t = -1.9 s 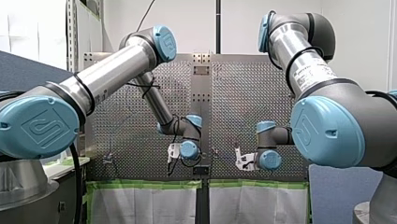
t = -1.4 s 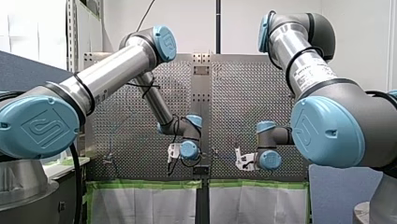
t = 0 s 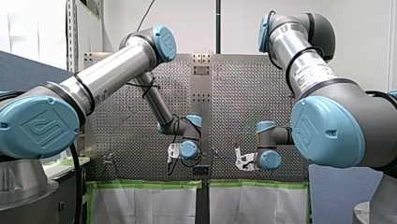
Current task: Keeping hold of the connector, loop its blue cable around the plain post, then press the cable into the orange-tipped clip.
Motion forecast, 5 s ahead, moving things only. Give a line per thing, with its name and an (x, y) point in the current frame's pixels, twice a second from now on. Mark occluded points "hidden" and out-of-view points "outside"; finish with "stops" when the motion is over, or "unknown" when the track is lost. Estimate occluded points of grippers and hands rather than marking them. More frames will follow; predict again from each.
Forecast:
robot's left gripper: (196, 154) (196, 154) (196, 154) (196, 154) (197, 152) (197, 152) (199, 154) (196, 155) (191, 146) (188, 153) (188, 152)

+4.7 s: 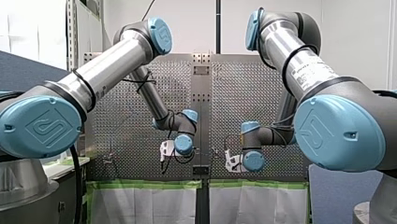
robot's left gripper: (188, 152) (188, 152) (188, 152) (189, 155) (199, 157) (207, 156) (207, 156) (206, 156) (206, 156) (200, 156) (190, 161)
robot's right gripper: (248, 161) (247, 162) (243, 166) (245, 167) (240, 168) (240, 168) (241, 168) (241, 168) (241, 168) (240, 164) (239, 148)

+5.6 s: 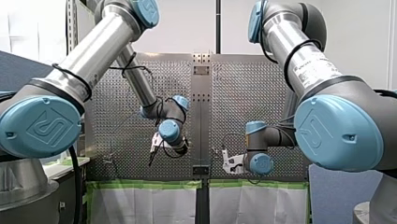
blue cable with connector: (215, 155) (216, 152) (218, 152) (216, 155) (216, 155) (220, 155) (221, 154) (221, 156) (221, 158) (221, 162) (220, 166)
robot's left gripper: (185, 150) (190, 143) (195, 144) (190, 150) (190, 153) (198, 150) (203, 148) (200, 155) (203, 156) (200, 164) (199, 172)

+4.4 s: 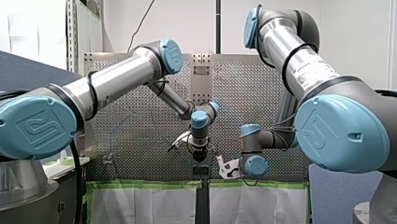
blue cable with connector: (221, 161) (220, 166) (219, 170) (219, 173) (218, 175) (218, 175) (218, 174) (217, 172) (217, 170) (217, 167) (216, 166)
robot's left gripper: (201, 162) (199, 170) (198, 180) (195, 186) (195, 188) (195, 189) (197, 189) (195, 186) (194, 179) (193, 168) (192, 169)

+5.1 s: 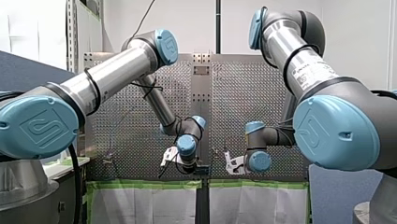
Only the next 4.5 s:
blue cable with connector: (216, 166) (217, 165) (218, 164) (219, 162) (220, 160) (221, 158) stops
robot's left gripper: (191, 169) (188, 176) (190, 173) (195, 162) (196, 156) (198, 149) (197, 150) (196, 152) (196, 153) (196, 150)
robot's right gripper: (245, 163) (250, 160) (250, 160) (251, 157) (252, 155) (256, 153) (260, 152) (261, 151) (262, 150) (262, 147)

